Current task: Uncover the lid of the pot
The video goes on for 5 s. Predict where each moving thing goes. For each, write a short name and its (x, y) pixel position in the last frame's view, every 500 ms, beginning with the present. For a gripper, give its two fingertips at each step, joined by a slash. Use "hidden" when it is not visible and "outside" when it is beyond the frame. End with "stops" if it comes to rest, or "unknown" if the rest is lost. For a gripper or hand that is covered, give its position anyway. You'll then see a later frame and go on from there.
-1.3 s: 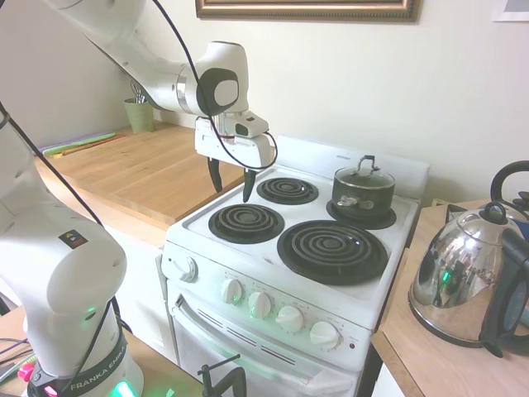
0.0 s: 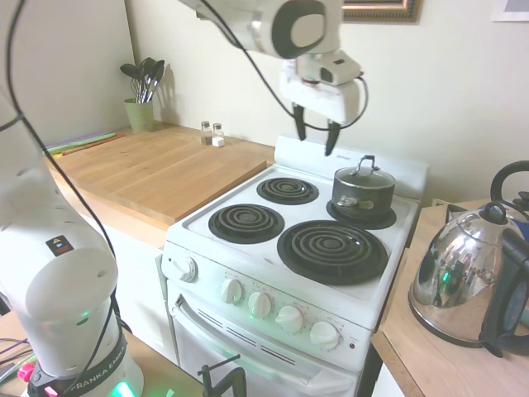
glass pot lid with handle: (365, 176) (365, 176) (365, 176) (365, 176) (365, 176) (365, 176) (365, 176) (359, 169) (342, 153) (295, 140) (248, 137)
robot gripper: (303, 140)/(327, 155) (326, 141)/(349, 157) (339, 144)/(363, 159) (346, 147)/(369, 161) (350, 150)/(367, 161) (354, 157)/(363, 164) (358, 161)/(362, 165) (357, 153)/(360, 156) (340, 135)/(344, 138) (291, 123)/(295, 125) (244, 122)/(248, 124)

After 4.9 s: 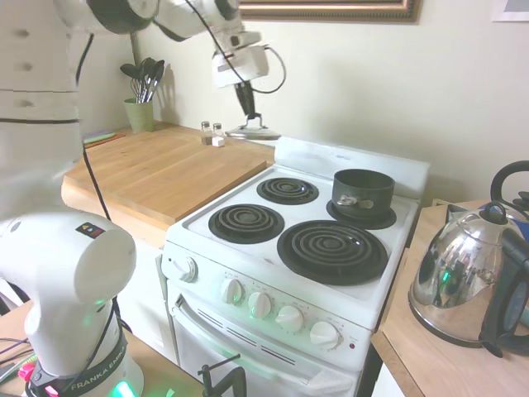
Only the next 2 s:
glass pot lid with handle: (253, 132) (236, 151) (222, 166) (218, 166) (217, 166)
robot gripper: (249, 117)/(252, 118) (232, 138)/(235, 139) (217, 153)/(221, 154) (212, 155)/(217, 157) (211, 157)/(219, 159)

